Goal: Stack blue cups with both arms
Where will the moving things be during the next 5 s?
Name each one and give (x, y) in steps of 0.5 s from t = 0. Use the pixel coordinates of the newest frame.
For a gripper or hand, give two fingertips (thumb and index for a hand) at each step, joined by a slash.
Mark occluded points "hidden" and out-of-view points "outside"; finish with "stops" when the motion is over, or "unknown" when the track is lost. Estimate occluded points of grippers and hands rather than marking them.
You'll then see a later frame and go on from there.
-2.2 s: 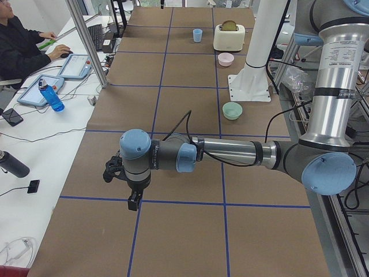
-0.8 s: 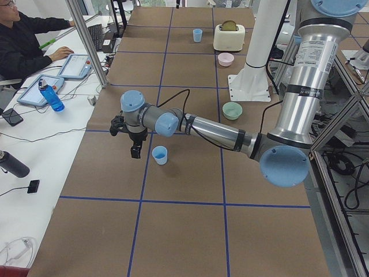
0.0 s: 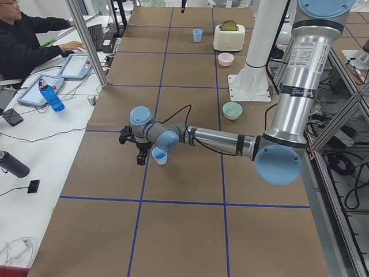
light blue cup: (160, 155) (160, 155) (160, 155) (160, 151) (159, 131) (158, 111) (161, 91) (164, 77) (165, 76) (166, 75) (168, 74)
hand on the left: (75, 45)/(84, 46) (71, 47)/(80, 48) (68, 48)/(76, 49) (65, 50)/(73, 51) (65, 50)/(73, 51) (65, 50)/(73, 51) (65, 50)/(73, 51) (67, 50)/(75, 51) (72, 48)/(80, 50) (77, 46)/(86, 48) (77, 44)/(86, 46)
robot's left gripper: (145, 164)/(150, 150) (150, 167)/(156, 152) (153, 166)/(158, 153) (156, 163)/(158, 155) (157, 153)/(157, 153) (155, 118)/(155, 118) (157, 90)/(157, 89) (163, 80)/(163, 80) (165, 79)/(165, 79) (166, 80)/(166, 79) (168, 78)/(168, 78)
robot's right gripper: (182, 13)/(183, 10) (182, 13)/(183, 10) (182, 13)/(183, 10) (182, 13)/(183, 10) (183, 14)/(184, 11) (186, 20)/(186, 16) (191, 28)/(191, 24) (195, 31)/(195, 26) (196, 34)/(196, 29) (196, 34)/(197, 30) (196, 34)/(196, 33)

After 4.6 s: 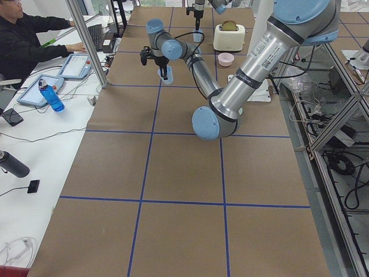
light blue cup: (166, 75) (169, 74) (172, 73) (175, 79) (176, 80) stops
light blue cup: (197, 35) (195, 34) (192, 33) (178, 29) (174, 27) (171, 24) (168, 24) (167, 30) (170, 48) (170, 57) (171, 64)
hand on the left: (78, 46)/(87, 48) (77, 44)/(85, 45) (74, 42)/(83, 43) (65, 50)/(73, 51) stops
hand on the right: (75, 25)/(79, 24) (75, 25)/(79, 24) (75, 25)/(79, 24) (75, 25)/(79, 24) (75, 25)/(79, 24) (75, 25)/(79, 24) (75, 25)/(79, 24) (75, 26)/(79, 24) (74, 26)/(78, 25) (82, 28)/(87, 27) (91, 30)/(97, 29)
robot's left gripper: (166, 80)/(166, 79) (168, 77)/(168, 77) (172, 78)/(172, 77) (175, 83)/(175, 83) (176, 85)/(176, 85) (177, 85)/(176, 82) (173, 84)/(173, 73) (157, 95)/(159, 81) (149, 122)/(154, 107) (149, 133)/(155, 118) (149, 135)/(155, 120)
robot's right gripper: (196, 34)/(197, 30) (196, 33)/(196, 33) (193, 31)/(193, 31) (179, 28)/(179, 27) (171, 21)/(172, 21) (171, 21)/(171, 21) (168, 19)/(168, 19) (169, 28)/(169, 28) (172, 45)/(172, 45) (173, 54)/(173, 54) (172, 62)/(172, 61)

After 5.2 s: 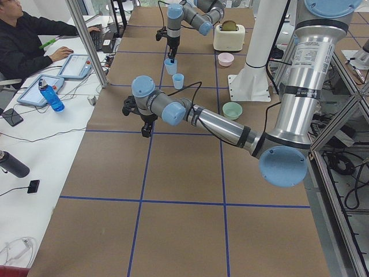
light blue cup: (171, 66) (172, 68) (174, 69) (175, 71) (176, 71) (176, 71) (177, 78) stops
robot's left gripper: (149, 135)/(155, 120) (149, 136)/(155, 120) (149, 136)/(155, 121) (149, 137)/(155, 121) (149, 137)/(155, 122) (149, 137)/(155, 122) (149, 137)/(155, 121) (148, 138)/(155, 123) (147, 152)/(155, 136) (141, 167)/(150, 150) (139, 173)/(149, 155)
robot's right gripper: (173, 63)/(173, 63) (175, 66)/(175, 66) (176, 66)/(176, 66) (177, 67)/(177, 67) (178, 67)/(178, 67) (177, 68)/(177, 68) (177, 69)/(179, 64) (172, 58)/(175, 51) (165, 35)/(166, 29) (169, 22)/(168, 16) (172, 13)/(171, 8)

